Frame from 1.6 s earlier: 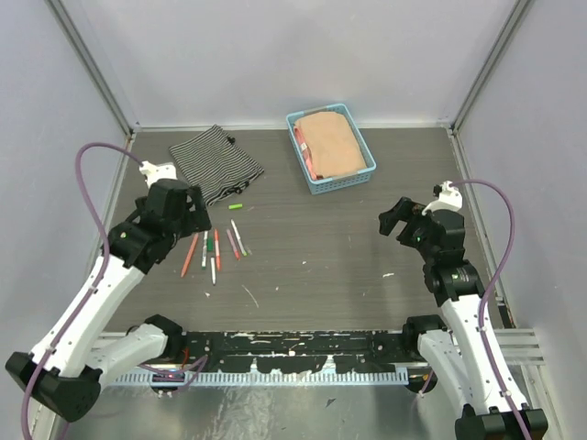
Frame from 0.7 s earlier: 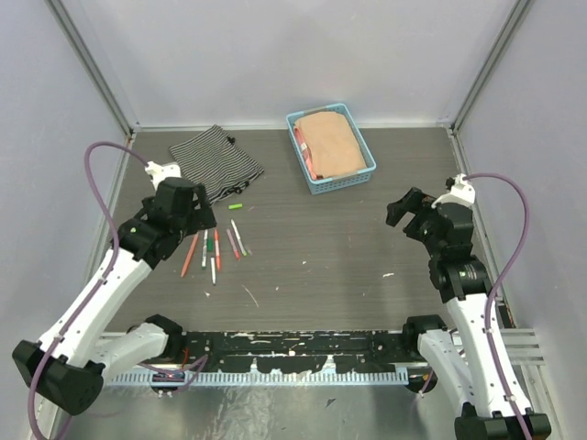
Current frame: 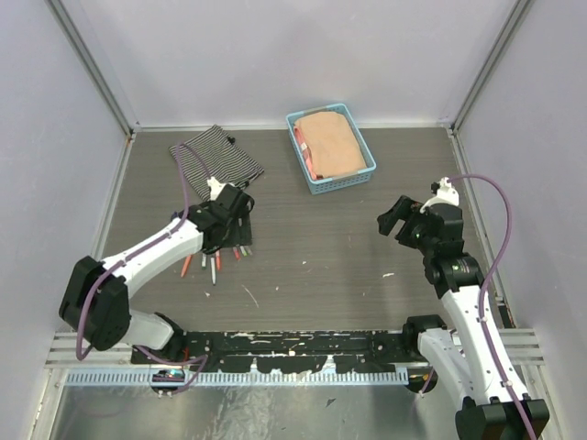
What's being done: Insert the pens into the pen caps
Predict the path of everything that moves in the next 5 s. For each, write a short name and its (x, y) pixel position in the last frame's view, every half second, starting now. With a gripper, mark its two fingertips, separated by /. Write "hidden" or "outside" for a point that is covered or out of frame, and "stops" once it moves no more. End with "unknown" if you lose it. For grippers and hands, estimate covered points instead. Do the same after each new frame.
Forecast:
white pen with lime green end: (238, 237) (238, 237) (238, 237) (238, 237) (239, 237) (240, 237) (241, 234) (249, 216) (253, 214) (250, 213) (248, 210)
robot's left gripper: (217, 242)/(244, 239) (234, 236)/(248, 234) (236, 229)/(246, 228) (235, 231)/(244, 229) (235, 231)/(242, 230) (237, 232)/(241, 232) (238, 231)/(239, 231) (249, 208)/(251, 208) (254, 205)/(255, 205) (250, 206)/(251, 207) (248, 203)/(249, 203)
robot's right gripper: (380, 218)/(407, 227) (379, 221)/(402, 229) (378, 221)/(402, 230) (378, 222)/(401, 230) (377, 224)/(400, 232) (376, 225)/(399, 233) (376, 223)/(402, 233) (358, 218)/(382, 224) (290, 239)/(310, 234) (252, 233)/(268, 227) (241, 233)/(250, 229)

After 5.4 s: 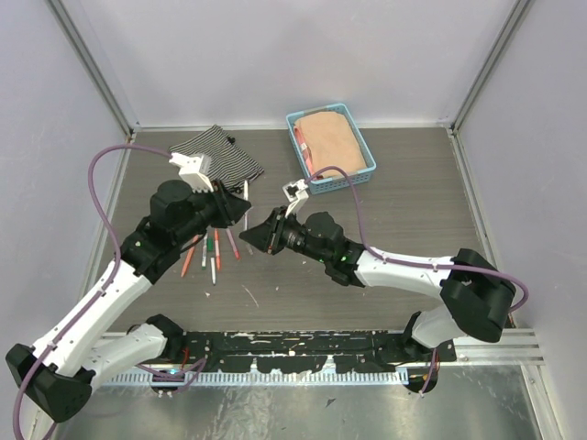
white pen with lime green end: (246, 209) (241, 204) (231, 203) (220, 203) (209, 203) (194, 215) (187, 221) (186, 222) (186, 223) (190, 224) (198, 225)
lime green pen cap: hidden hidden hidden hidden (236, 206) (236, 206) (236, 206) hidden (228, 212) (236, 208) (261, 213)
robot's left gripper: (243, 202)/(249, 202) (241, 206)/(250, 206) (246, 208)/(247, 208) (232, 207)/(234, 207) (215, 208)/(216, 208) (198, 223)/(200, 223) (191, 228)/(193, 228) (190, 230)/(192, 230) (191, 231)/(193, 231) (194, 231)/(195, 231) (203, 231)/(205, 231)
robot's right gripper: (241, 234)/(244, 233) (238, 231)/(241, 230) (236, 229)/(239, 228) (238, 231)/(256, 224) (255, 223)/(280, 215) (239, 214)/(258, 201) (236, 213)/(248, 198) (231, 217)/(241, 202) (230, 218)/(234, 209) (232, 214)/(233, 211) (260, 201)/(263, 198)

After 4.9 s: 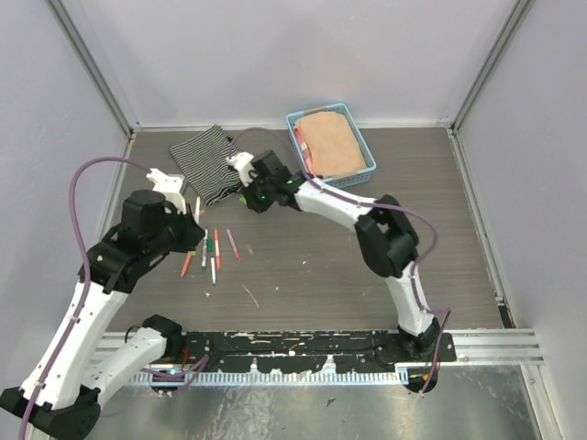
white pen with lime green end: (195, 225) (204, 223) (208, 222) (209, 219) (207, 222) (205, 225) (205, 225) (203, 225) (203, 222) (226, 220) (256, 226)
lime green pen cap: (247, 202) (299, 244) (318, 269) hidden hidden (324, 276) (324, 276) (324, 276) (325, 277) (313, 254) (306, 219)
robot's left gripper: (200, 231)/(201, 232) (207, 228)/(209, 228) (212, 228)/(213, 228) (212, 224)/(214, 224) (212, 230)/(214, 230) (205, 234)/(206, 234) (207, 234)/(208, 234) (206, 233)/(207, 233) (204, 229)/(206, 229) (231, 224)/(232, 224) (263, 234)/(264, 235)
robot's right gripper: (249, 207)/(252, 204) (304, 250)/(307, 248) (322, 273)/(326, 271) (323, 281)/(329, 278) (318, 279)/(331, 273) (318, 275)/(330, 269) (319, 276)/(329, 271) (319, 275)/(327, 271) (321, 275)/(325, 273) (310, 248)/(314, 246) (303, 213)/(307, 213)

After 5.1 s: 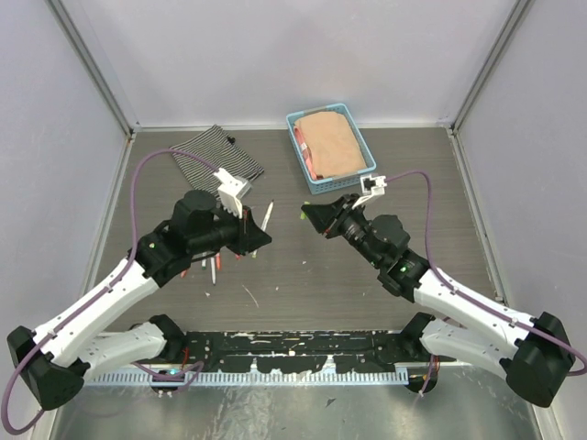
white pen with lime green end: (263, 228) (273, 231) (280, 237) (283, 238) stops
lime green pen cap: (305, 211) (307, 199) (303, 195) (300, 197) (300, 200) stops
robot's left gripper: (268, 236)/(269, 236) (278, 238)/(279, 238) (284, 245)/(285, 246) (286, 246)/(287, 247) (285, 245)/(286, 246) (286, 245)/(287, 246) stops
robot's right gripper: (304, 205)/(308, 205) (307, 194)/(310, 194) (304, 190)/(307, 190) (300, 191)/(302, 191) (300, 195)/(303, 195) (300, 196)/(303, 196) (300, 198)/(302, 197) (298, 200)/(300, 199) (297, 199)/(299, 199) (300, 198)/(302, 198) (302, 196)/(304, 196)

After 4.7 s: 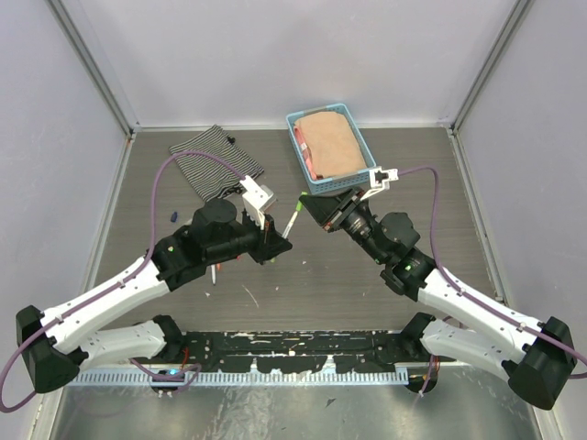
robot's right gripper: (302, 196)/(304, 196) (303, 195)/(305, 196) (303, 197)/(305, 197) (303, 197)/(305, 197) (298, 202)/(301, 202) (297, 203)/(300, 203) (303, 207)/(318, 205) (298, 196)/(313, 197) (294, 197)/(302, 197) (294, 197)/(297, 197) (293, 204)/(296, 203)

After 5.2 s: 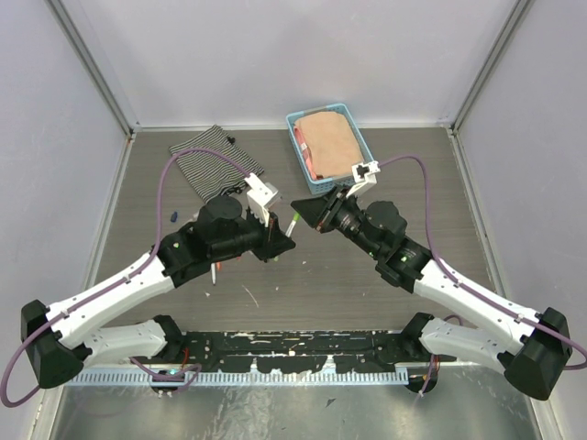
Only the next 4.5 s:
white pen with lime green end: (289, 233) (286, 232) (286, 236) (288, 235) (281, 233) (271, 231) (271, 234) (282, 238) (280, 240) (274, 244)
lime green pen cap: (298, 212) (295, 210) (296, 214) (299, 214) (291, 212) (279, 211) (278, 214) (288, 221) hidden hidden
robot's left gripper: (292, 240)/(293, 241) (290, 238)/(291, 239) (289, 241)/(290, 242) (290, 244)/(291, 245) (290, 225)/(291, 226) (270, 234)/(271, 235) (273, 242)/(275, 243) (284, 248)/(286, 249) (283, 244)/(285, 244) (271, 245)/(273, 245)
robot's right gripper: (292, 203)/(296, 203) (290, 202)/(293, 202) (289, 208)/(292, 208) (293, 210)/(296, 211) (288, 207)/(303, 204) (298, 214)/(319, 209) (331, 223)/(348, 224) (345, 235)/(361, 239) (354, 237)/(370, 242) (351, 239)/(368, 245)

